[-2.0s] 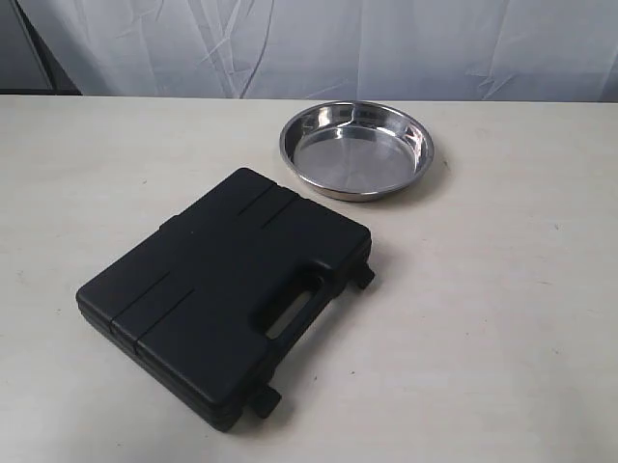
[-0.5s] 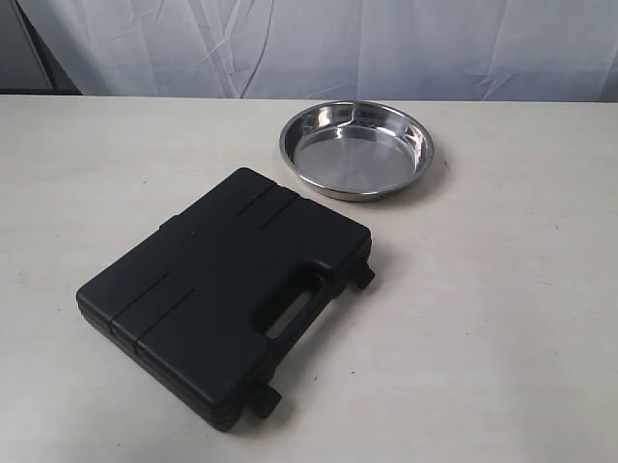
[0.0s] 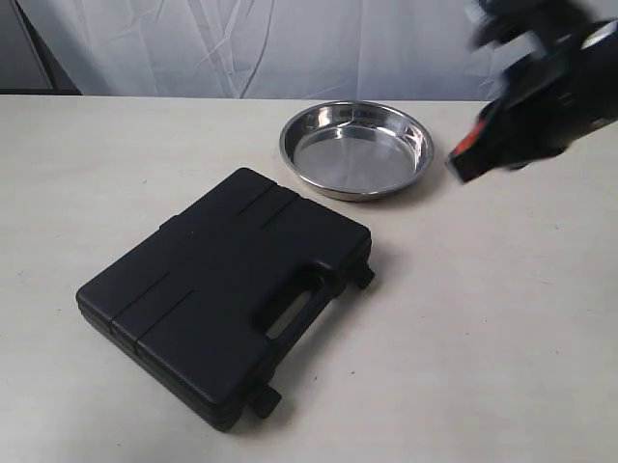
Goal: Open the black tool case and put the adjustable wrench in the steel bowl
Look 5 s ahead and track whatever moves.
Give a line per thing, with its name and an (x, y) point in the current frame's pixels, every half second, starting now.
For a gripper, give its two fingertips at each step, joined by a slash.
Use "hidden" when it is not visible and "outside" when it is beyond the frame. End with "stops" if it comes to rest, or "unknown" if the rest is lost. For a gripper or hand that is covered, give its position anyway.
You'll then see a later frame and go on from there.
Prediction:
black tool case: (225, 292) (225, 292) (225, 292) (225, 292) (226, 291) (229, 283) (246, 290) (246, 328) (228, 329) (206, 320) (218, 323)
robot's right gripper: (466, 146)/(466, 146) (319, 293)/(319, 293) (310, 308)/(310, 308) (312, 337)/(305, 294) (312, 337)/(303, 299) (301, 303)/(294, 268) (295, 285)/(286, 262) (272, 334)/(262, 312) (237, 279)/(230, 261) (160, 180)/(155, 162) (144, 54)/(155, 23)

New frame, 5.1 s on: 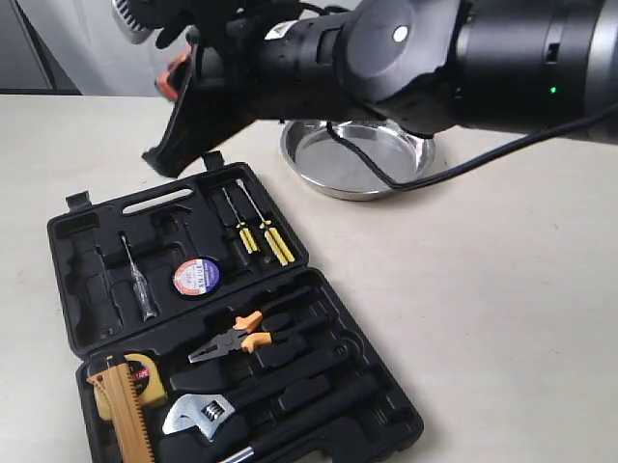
adjustable wrench with black handle: (256, 390) (256, 390) (256, 390) (256, 390) (256, 390) (256, 390) (256, 390) (253, 384) (248, 376) (280, 280) (313, 183)
robot's right gripper: (159, 85)/(173, 68) (367, 341)/(367, 341) (260, 389)/(260, 389) (249, 396)/(243, 349) (254, 408)/(246, 370) (253, 415)/(246, 377) (256, 421)/(250, 392) (246, 412)/(241, 383) (236, 401)/(231, 374) (215, 376)/(214, 347) (272, 194)/(281, 173)

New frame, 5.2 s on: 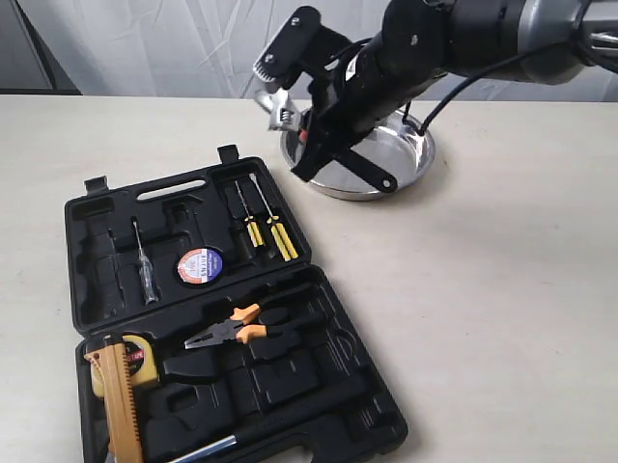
adjustable wrench with black handle: (325, 145) (336, 150) (348, 154) (356, 158) stops
robot's right gripper: (303, 148)/(314, 131) (342, 110)/(355, 100) (346, 125)/(368, 116) (364, 107)/(364, 107) (481, 36)/(481, 36) (518, 168)/(518, 168) outside outside outside stops

